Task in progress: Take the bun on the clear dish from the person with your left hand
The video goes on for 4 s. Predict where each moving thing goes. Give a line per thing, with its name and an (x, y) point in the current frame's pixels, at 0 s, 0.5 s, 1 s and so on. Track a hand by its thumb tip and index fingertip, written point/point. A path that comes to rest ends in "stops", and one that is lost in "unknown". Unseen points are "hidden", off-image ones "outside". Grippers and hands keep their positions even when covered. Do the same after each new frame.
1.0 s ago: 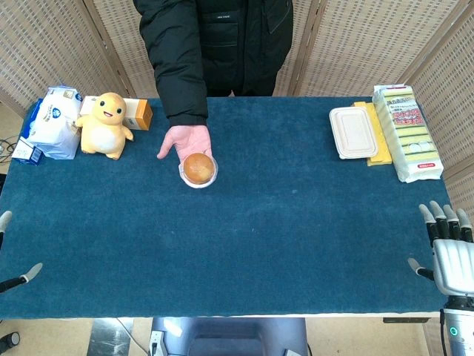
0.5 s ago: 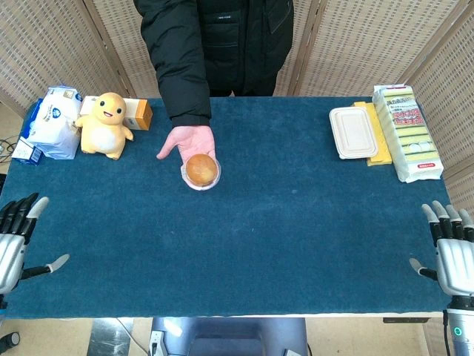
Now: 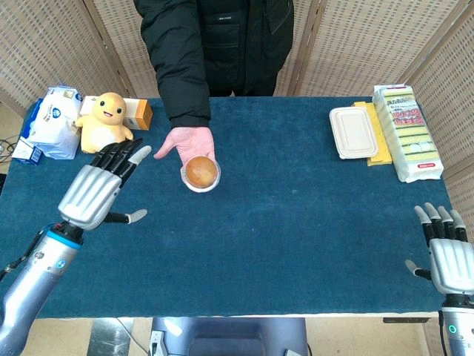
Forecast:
bun on clear dish: (201, 174) (194, 174) (192, 171) (189, 167) (189, 164) (181, 161) (143, 174) (121, 194) (127, 208)
left robot hand: (146, 211)/(150, 148) (192, 206)/(202, 147) (195, 192)/(201, 145) (195, 186)/(195, 145) (196, 183)/(197, 140) (187, 182)/(188, 137) (149, 194)/(150, 152) (127, 209)/(127, 175) (130, 225)/(133, 187)
human hand: (156, 157)/(191, 180) (147, 154)/(183, 179) (144, 153)/(181, 177) (140, 153)/(177, 177) (145, 152)/(180, 177) (149, 153)/(185, 180) (157, 157)/(191, 177) (162, 157)/(194, 175) (161, 156)/(195, 174)

